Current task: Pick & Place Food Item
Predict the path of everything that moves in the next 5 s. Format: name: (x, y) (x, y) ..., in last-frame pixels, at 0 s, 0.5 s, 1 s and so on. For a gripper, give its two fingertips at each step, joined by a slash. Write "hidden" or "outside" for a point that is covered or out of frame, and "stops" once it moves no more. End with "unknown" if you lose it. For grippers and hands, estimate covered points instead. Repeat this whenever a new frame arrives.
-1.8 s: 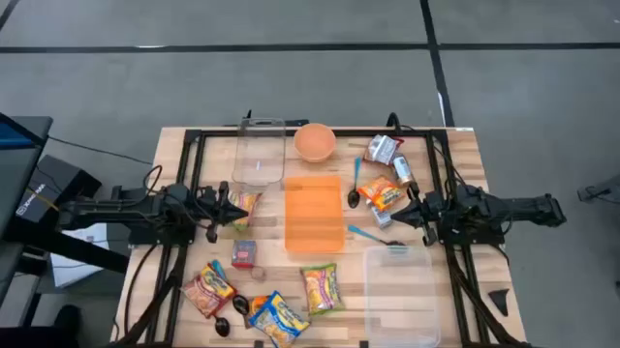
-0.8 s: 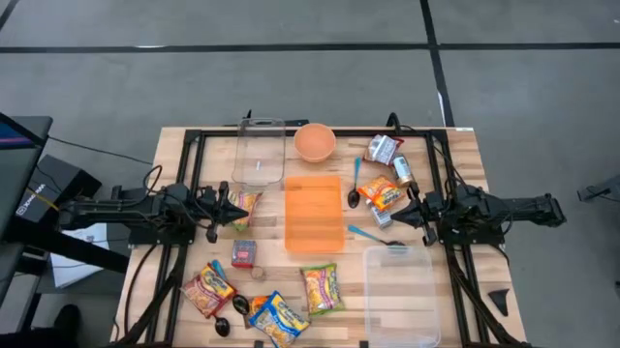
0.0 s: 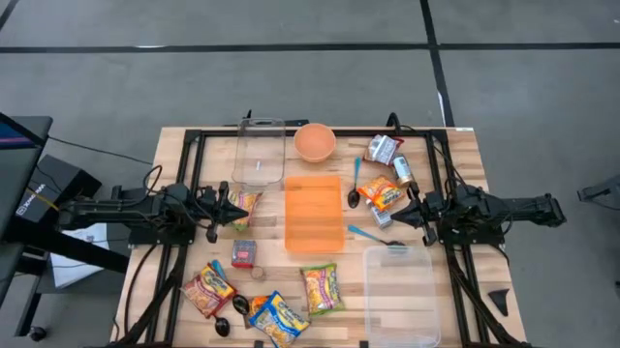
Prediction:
robot's left gripper: (249, 214)/(249, 215) (249, 214)/(249, 215) (249, 214)/(249, 215) (249, 214)/(249, 215) (249, 214)/(249, 215) (247, 210)/(247, 211) (239, 195)/(239, 196) (234, 176)/(237, 189) (214, 157)/(223, 172) (230, 143)/(245, 165) (240, 145)/(256, 175)
robot's right gripper: (390, 217)/(390, 217) (390, 217)/(390, 217) (390, 217)/(390, 217) (390, 217)/(390, 217) (390, 216)/(390, 216) (397, 207)/(397, 207) (404, 198)/(404, 198) (409, 210)/(407, 206) (422, 207)/(417, 185) (419, 183)/(419, 162) (405, 162)/(413, 144)

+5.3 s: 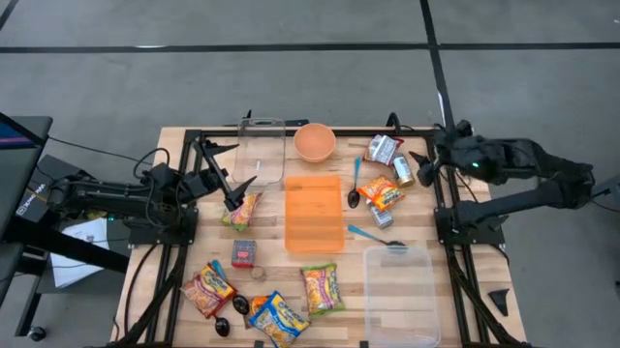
spice jar with tan lid: (403, 170) (403, 170) (403, 170) (403, 170) (403, 170) (403, 170) (402, 169) (403, 171) (366, 184) (333, 209) (323, 216)
robot's left gripper: (241, 145)/(258, 175) (237, 143)/(255, 173) (240, 144)/(257, 174) (239, 144)/(256, 175) (239, 145)/(256, 176) (240, 145)/(256, 176) (240, 145)/(256, 176) (247, 156)/(260, 188) (280, 176)/(283, 208) (314, 190)/(309, 219) (315, 206)/(306, 235)
robot's right gripper: (408, 152)/(423, 135) (406, 151)/(428, 138) (400, 168)/(421, 157) (397, 179)/(416, 174) (398, 180)/(418, 176) (396, 183)/(415, 178) (398, 182)/(411, 178) (390, 184)/(402, 180) (365, 205)/(368, 196) (340, 228)/(342, 214) (333, 234)/(333, 218)

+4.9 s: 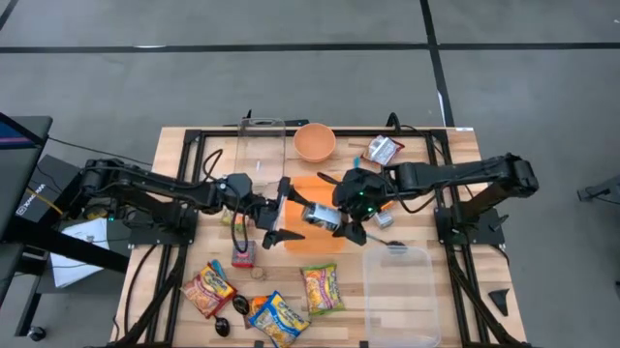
spice jar with tan lid: (324, 217) (320, 216) (318, 214) (318, 216) (319, 212) (314, 197) (314, 200) (314, 199) (314, 196) (312, 195) (312, 191)
robot's left gripper: (315, 206)/(306, 235) (315, 203)/(307, 233) (315, 202)/(309, 227) (314, 204)/(309, 224) (314, 198)/(311, 218) (305, 189)/(303, 209) (305, 191)/(303, 210) (305, 194)/(302, 214) (305, 184)/(303, 203) (304, 181)/(298, 201) (303, 176)/(297, 197)
robot's right gripper: (333, 235)/(333, 219) (329, 234)/(329, 218) (327, 233)/(326, 217) (327, 234)/(326, 217) (325, 230)/(324, 211) (322, 215)/(321, 195) (321, 218)/(320, 198) (318, 221)/(316, 194) (324, 229)/(317, 199) (331, 210)/(336, 178) (325, 207)/(330, 175)

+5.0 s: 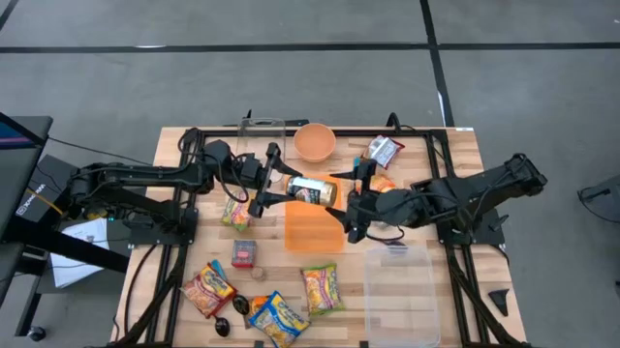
spice jar with tan lid: (312, 191) (312, 189) (312, 188) (319, 182) (331, 208) stops
robot's left gripper: (303, 176)/(297, 197) (303, 176)/(297, 196) (303, 175)/(297, 196) (299, 149)/(302, 175) (287, 149)/(291, 173) stops
robot's right gripper: (325, 207)/(330, 175) (320, 202)/(324, 171) (321, 197)/(324, 175) (323, 190)/(327, 171) (329, 193)/(329, 189) (331, 195)/(331, 192) (331, 194)/(331, 190) (331, 194)/(331, 190) (331, 194)/(332, 190) (365, 181)/(366, 178) (354, 189)/(355, 186)

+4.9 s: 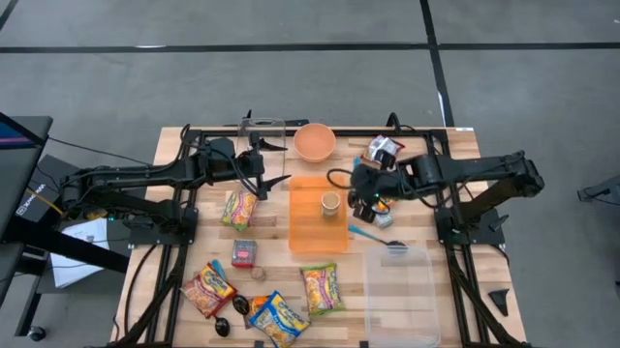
robot's right gripper: (354, 189)/(356, 186) (354, 189)/(356, 186) (358, 186)/(360, 183) (366, 184)/(376, 168) (375, 185)/(388, 171) (372, 198)/(384, 184) (368, 206)/(380, 192) (368, 206)/(378, 194) (373, 195)/(374, 194) (369, 203)/(379, 192) (374, 197)/(377, 193)

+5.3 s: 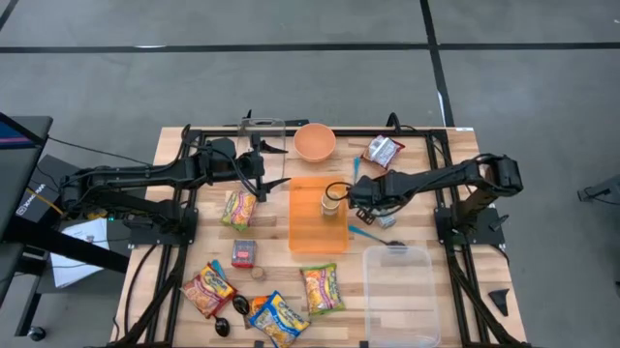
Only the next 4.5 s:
orange snack bag: hidden hidden hidden (378, 197) (387, 218) (396, 252) (396, 270) (396, 288) (396, 306) (402, 320)
robot's left gripper: (288, 153)/(291, 177) (288, 153)/(291, 177) (288, 153)/(291, 177) (288, 153)/(290, 178) (289, 152)/(291, 176) (289, 149)/(292, 174) (285, 138)/(290, 163) (284, 131)/(290, 156) stops
robot's right gripper: (376, 196)/(376, 195) (379, 192)/(379, 192) (385, 189)/(385, 189) (394, 187)/(394, 187) (399, 208)/(399, 208) (402, 245)/(402, 245) (398, 275)/(398, 275) (404, 294)/(404, 294) (407, 309)/(407, 309) (418, 324)/(418, 324)

